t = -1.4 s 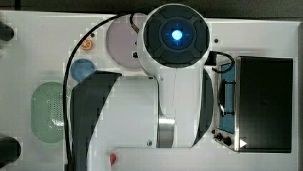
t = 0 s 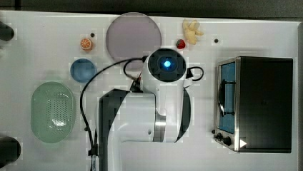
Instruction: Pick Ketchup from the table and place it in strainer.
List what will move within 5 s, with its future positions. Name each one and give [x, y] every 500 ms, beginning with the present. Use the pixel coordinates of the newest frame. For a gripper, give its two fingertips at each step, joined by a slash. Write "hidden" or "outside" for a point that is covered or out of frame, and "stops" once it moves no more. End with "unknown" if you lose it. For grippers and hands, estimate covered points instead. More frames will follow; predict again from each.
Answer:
red ketchup bottle: [143, 98] [143, 98] [143, 98] [143, 98] [143, 98] hidden hidden [104, 95] [63, 109] [44, 113] [53, 111]
gripper: [164, 103]/[141, 93] [164, 90]/[141, 90] [160, 89]/[140, 92] [156, 98]/[138, 101] [155, 97]/[142, 99] [157, 101]/[142, 104] [157, 90]/[138, 92] [112, 93]/[91, 93] [67, 111]/[48, 112] [50, 113]/[32, 113] [58, 115]/[36, 112]

